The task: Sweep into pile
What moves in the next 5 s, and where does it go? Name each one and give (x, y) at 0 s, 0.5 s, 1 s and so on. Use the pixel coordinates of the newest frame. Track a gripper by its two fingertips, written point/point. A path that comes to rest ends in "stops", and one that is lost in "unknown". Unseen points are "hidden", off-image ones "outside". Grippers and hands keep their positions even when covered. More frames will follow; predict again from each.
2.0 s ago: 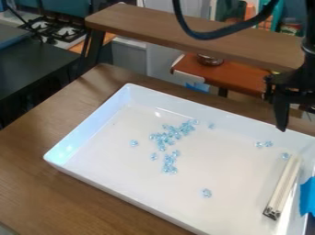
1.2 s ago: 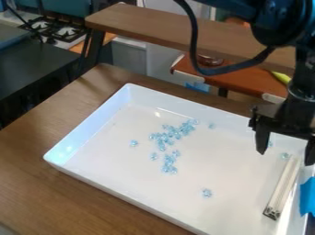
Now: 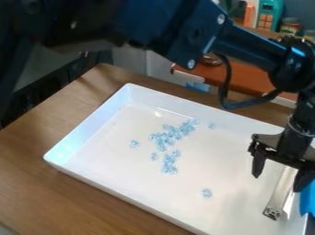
silver metal bar: (283, 187) (283, 187) (288, 187) (300, 186) (298, 173) (285, 166) (252, 157) (221, 146) (177, 131) (160, 121) (194, 118)
light blue beads: (175, 143) (175, 143) (178, 143) (186, 143) (188, 143) (187, 143) (181, 141) (177, 138) (162, 133) (153, 129) (153, 129)
white rectangular tray: (194, 162) (194, 162) (198, 162) (207, 162) (210, 162) (210, 162) (203, 159) (200, 155) stops
black robot gripper: (256, 178)/(297, 192) (260, 185)/(300, 198) (267, 187)/(301, 198) (287, 187)/(311, 193) (286, 175)/(308, 179) (275, 169)/(295, 173) (243, 160)/(261, 164) (213, 148)/(229, 153) (170, 132)/(185, 138) (153, 122)/(168, 129) (187, 117)/(203, 124)

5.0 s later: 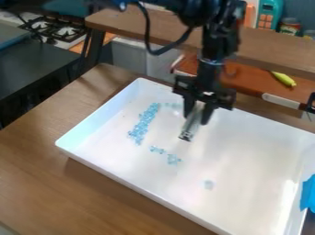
silver metal bar: (194, 118) (221, 153) (217, 170) (204, 173) (174, 155) (148, 138) (142, 137) (163, 123) (172, 139) (163, 138) (151, 131)
black robot gripper: (187, 117)/(203, 124) (213, 153)/(231, 160) (210, 169)/(228, 177) (196, 171)/(213, 180) (168, 153)/(184, 161) (143, 135)/(157, 144) (137, 134)/(151, 142) (158, 118)/(175, 127) (165, 137)/(182, 145) (156, 137)/(172, 144) (143, 130)/(159, 136)

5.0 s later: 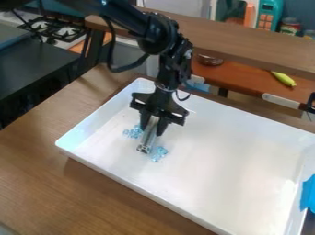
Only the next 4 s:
silver metal bar: (151, 131) (148, 129) (172, 135) (174, 152) (163, 149) (134, 138) (137, 132) (162, 133) (195, 139)
light blue beads: (149, 128) (147, 128) (147, 128) (147, 128) (146, 127) (139, 124) stops
black robot gripper: (143, 130)/(159, 136) (142, 126)/(157, 133) (165, 131)/(183, 139) (167, 149)/(183, 158) (157, 147)/(172, 155) (128, 135)/(142, 144) (130, 129)/(145, 137) (156, 131)/(172, 139) (187, 137)/(205, 145)

